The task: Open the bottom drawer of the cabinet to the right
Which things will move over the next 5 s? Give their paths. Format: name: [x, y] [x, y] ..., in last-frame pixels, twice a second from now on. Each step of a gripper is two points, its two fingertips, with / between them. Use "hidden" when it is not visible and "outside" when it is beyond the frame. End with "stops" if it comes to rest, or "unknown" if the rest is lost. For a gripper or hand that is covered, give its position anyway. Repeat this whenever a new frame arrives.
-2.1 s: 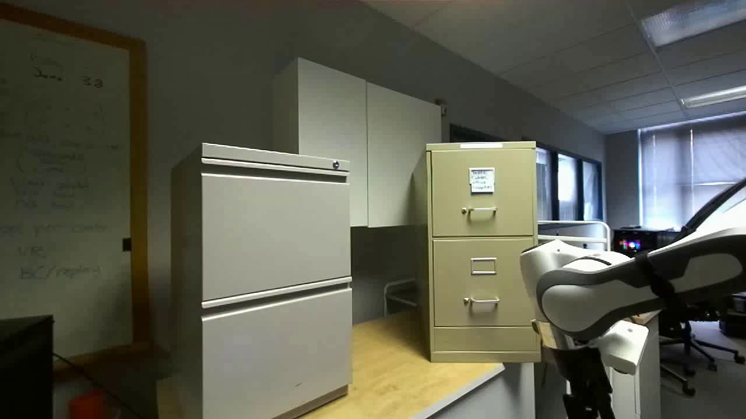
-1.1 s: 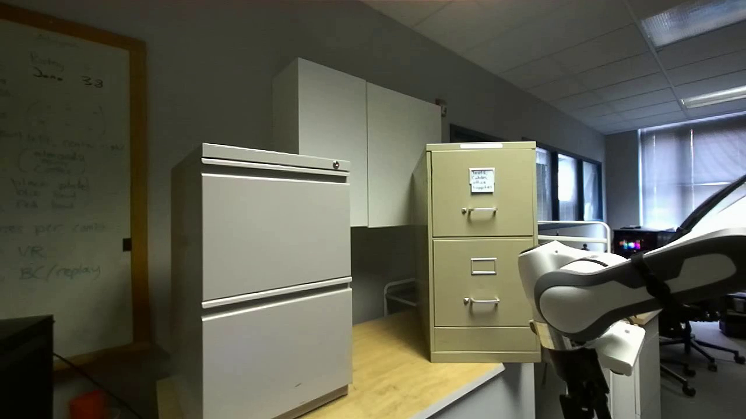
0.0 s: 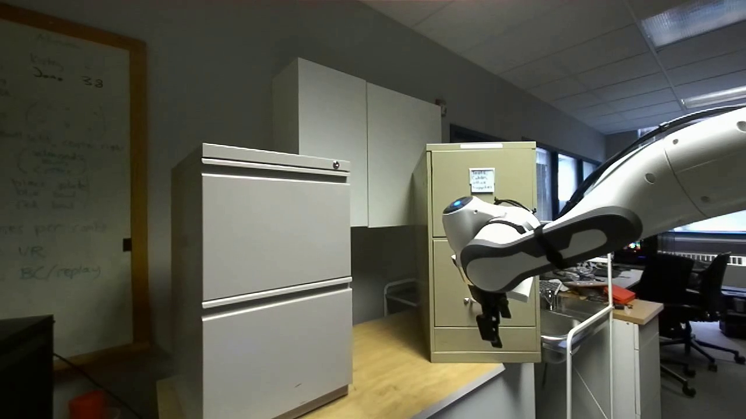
gripper: [507, 316]/[499, 344] [479, 292]/[474, 318] [469, 284]/[465, 308] [477, 278]/[473, 300] [479, 287]/[474, 306] [482, 294]/[476, 313] [482, 300]/[475, 318] [480, 302]/[473, 320] [479, 303]/[476, 310] stops

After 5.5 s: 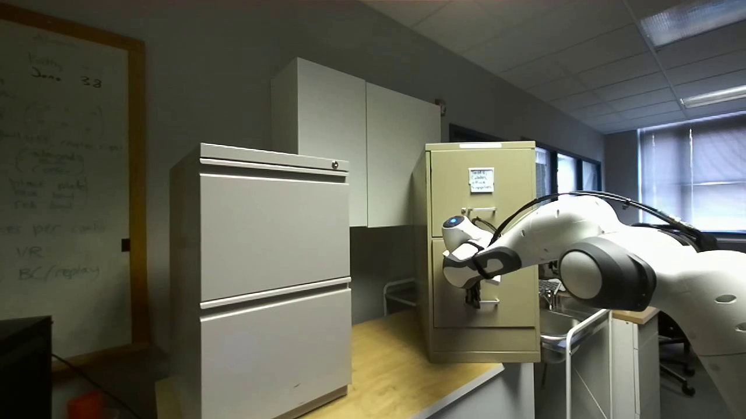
beige filing cabinet drawer: [484, 283] [486, 284] [489, 287] [494, 291] [500, 296] [507, 302] [514, 308] [521, 313] stops
gripper: [479, 303]/[478, 307] [480, 304]/[479, 308] [484, 308]/[484, 311] [492, 315]/[492, 318] [499, 321]/[500, 325] [506, 329]/[508, 333] [514, 338]/[516, 342] [521, 346]/[530, 365] [523, 348]/[534, 381] [521, 347]/[528, 383] [518, 342]/[524, 380]

